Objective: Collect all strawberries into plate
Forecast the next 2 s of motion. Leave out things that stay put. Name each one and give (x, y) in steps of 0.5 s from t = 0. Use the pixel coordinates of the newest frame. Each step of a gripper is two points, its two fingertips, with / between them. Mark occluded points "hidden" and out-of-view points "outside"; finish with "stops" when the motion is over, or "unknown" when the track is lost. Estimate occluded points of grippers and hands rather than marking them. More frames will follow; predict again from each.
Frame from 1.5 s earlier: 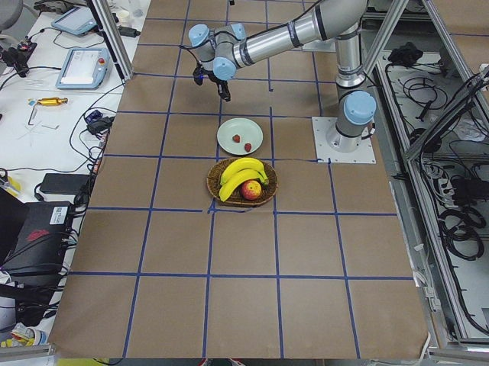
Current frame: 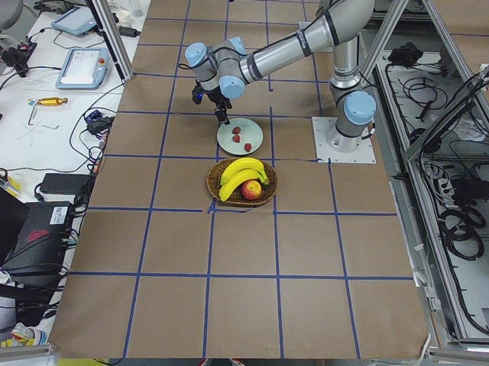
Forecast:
robot's left gripper: (229, 124)/(230, 109) (221, 100)/(220, 85) (232, 74)/(232, 60) (243, 67)/(243, 52) (244, 67)/(244, 53)

